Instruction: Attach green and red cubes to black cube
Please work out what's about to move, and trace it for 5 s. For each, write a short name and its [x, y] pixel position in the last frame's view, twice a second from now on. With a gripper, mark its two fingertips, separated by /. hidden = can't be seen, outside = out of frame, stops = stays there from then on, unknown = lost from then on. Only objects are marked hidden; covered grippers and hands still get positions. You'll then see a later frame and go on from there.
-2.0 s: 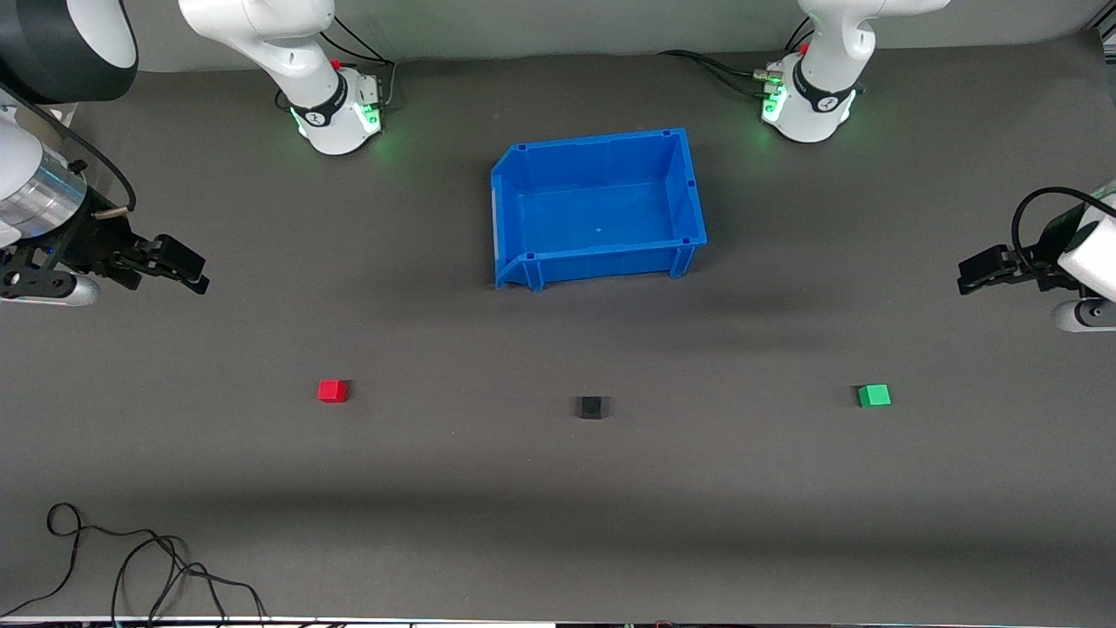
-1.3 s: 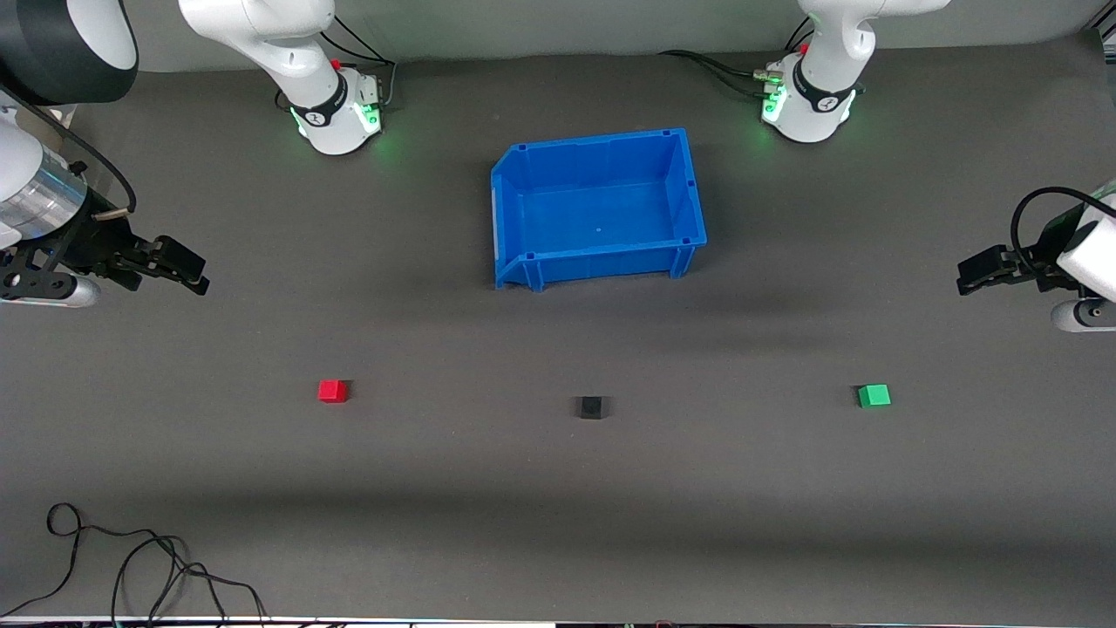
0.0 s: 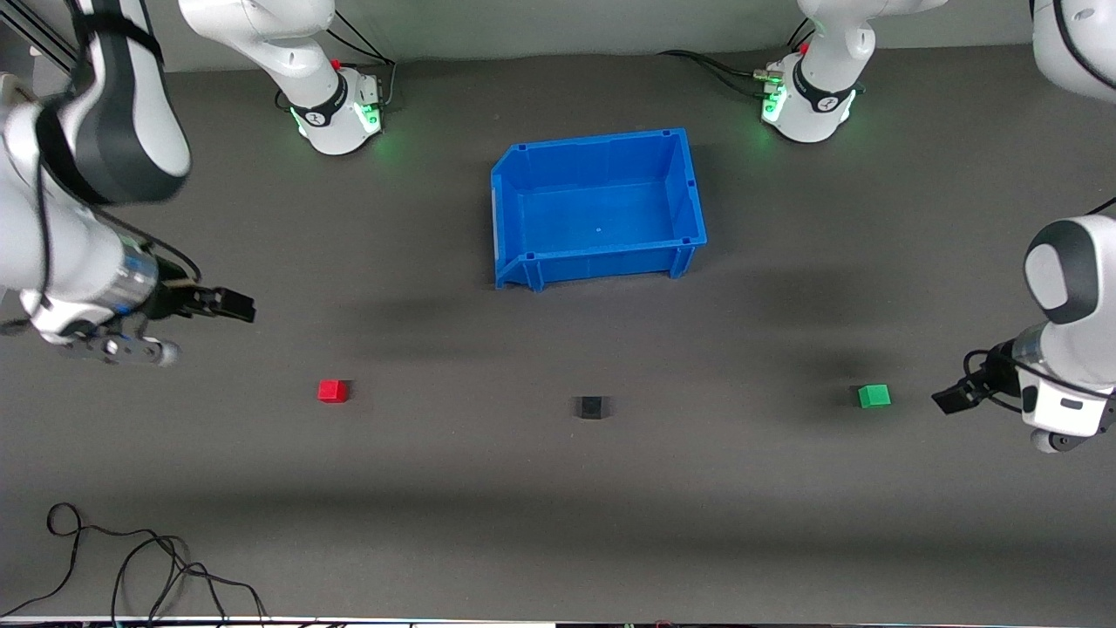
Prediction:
red cube: [331, 391] [331, 391] [331, 391] [331, 391] [331, 391] [331, 391] [331, 391] [332, 390] [333, 389] [327, 386] [304, 356]
green cube: [874, 396] [874, 396] [874, 396] [874, 396] [874, 396] [874, 396] [872, 400] [876, 414] [882, 431] [860, 439] [827, 445]
robot's left gripper: [936, 401]/[981, 371] [928, 433]/[944, 384] [933, 437]/[931, 384] [909, 432]/[905, 382] [894, 425]/[887, 377] [885, 420]/[879, 385] [882, 413]/[878, 392] [888, 430]/[884, 409] [889, 444]/[885, 422] [867, 452]/[862, 429] [837, 457]/[833, 435]
robot's right gripper: [196, 313]/[252, 317] [244, 357]/[294, 362] [304, 383]/[350, 389] [312, 396]/[355, 403] [307, 398]/[350, 404] [310, 397]/[352, 402] [319, 399]/[350, 403] [322, 400]/[348, 403] [328, 401]/[346, 403] [321, 396]/[339, 400] [296, 360]/[313, 370]

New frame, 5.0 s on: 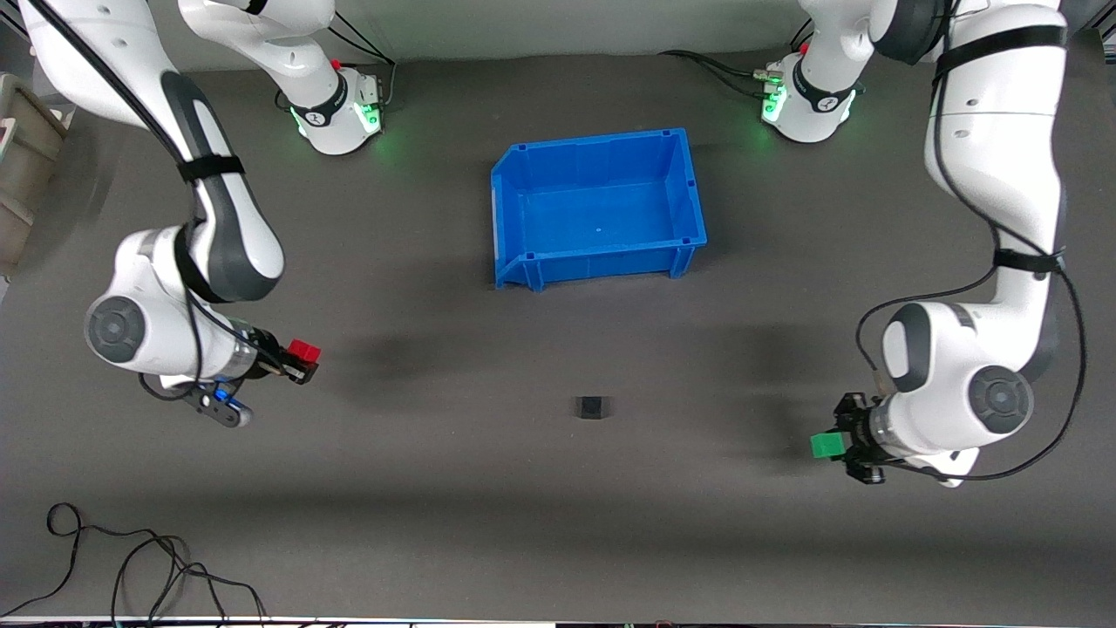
red cube: [303, 356] [352, 350] [454, 364] [516, 369] [512, 381] [516, 403] [534, 408] [547, 407] stops
green cube: [827, 445] [795, 452] [741, 447] [677, 428] [629, 417] [626, 415] [621, 412] [616, 408] stops
robot's left gripper: [837, 457]/[832, 435] [817, 469]/[811, 447] [750, 460]/[747, 439] [685, 438]/[683, 418] [635, 428]/[632, 408] [633, 425]/[630, 406] [628, 422]/[625, 403] [623, 419]/[621, 400] stops
robot's right gripper: [296, 360]/[314, 370] [333, 345]/[343, 363] [451, 359]/[455, 380] [518, 363]/[518, 384] [511, 373]/[508, 394] [514, 394]/[511, 415] [530, 400]/[528, 420] [543, 399]/[540, 419] stops

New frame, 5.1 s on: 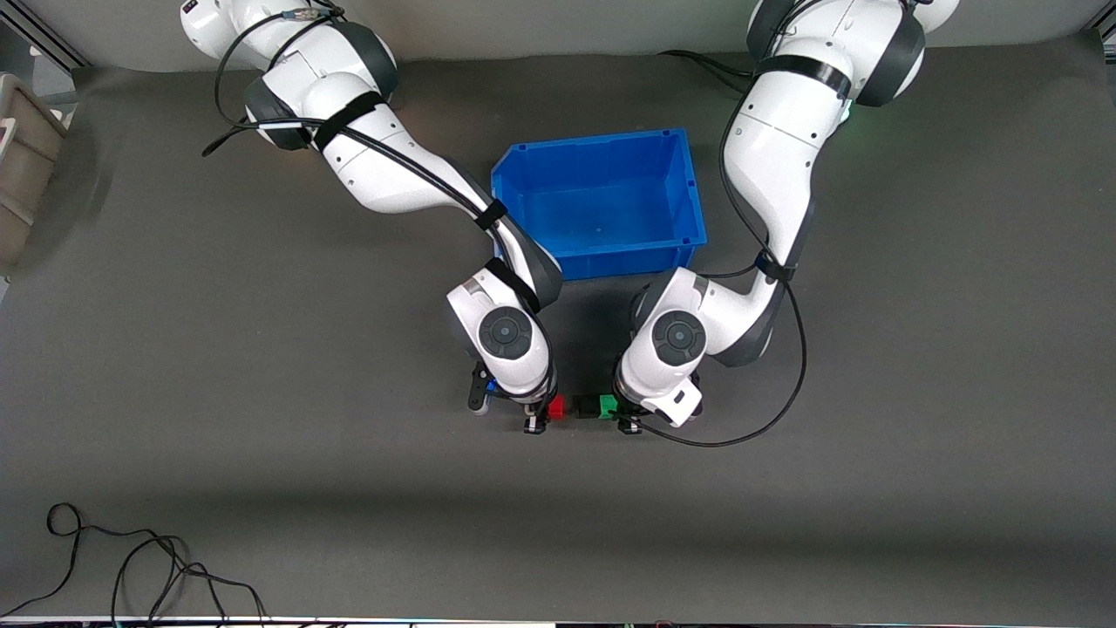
robot's left gripper: [616, 417]/[614, 397] [611, 414]/[609, 395] [607, 412]/[605, 392] [608, 412]/[605, 393] [608, 412]/[605, 393] [610, 420]/[606, 388] [632, 438]/[626, 391] [703, 433]/[711, 381] [811, 410]/[842, 364] [876, 327]/[935, 311] [946, 281]/[1019, 274]
robot's right gripper: [549, 400]/[545, 419] [549, 403]/[546, 422] [550, 402]/[547, 422] [552, 399]/[550, 418] [552, 398]/[550, 417] [556, 394]/[554, 413] [554, 390]/[550, 422] [537, 372]/[536, 424] [406, 314]/[427, 373] [268, 287]/[318, 324] [168, 284]/[235, 294]

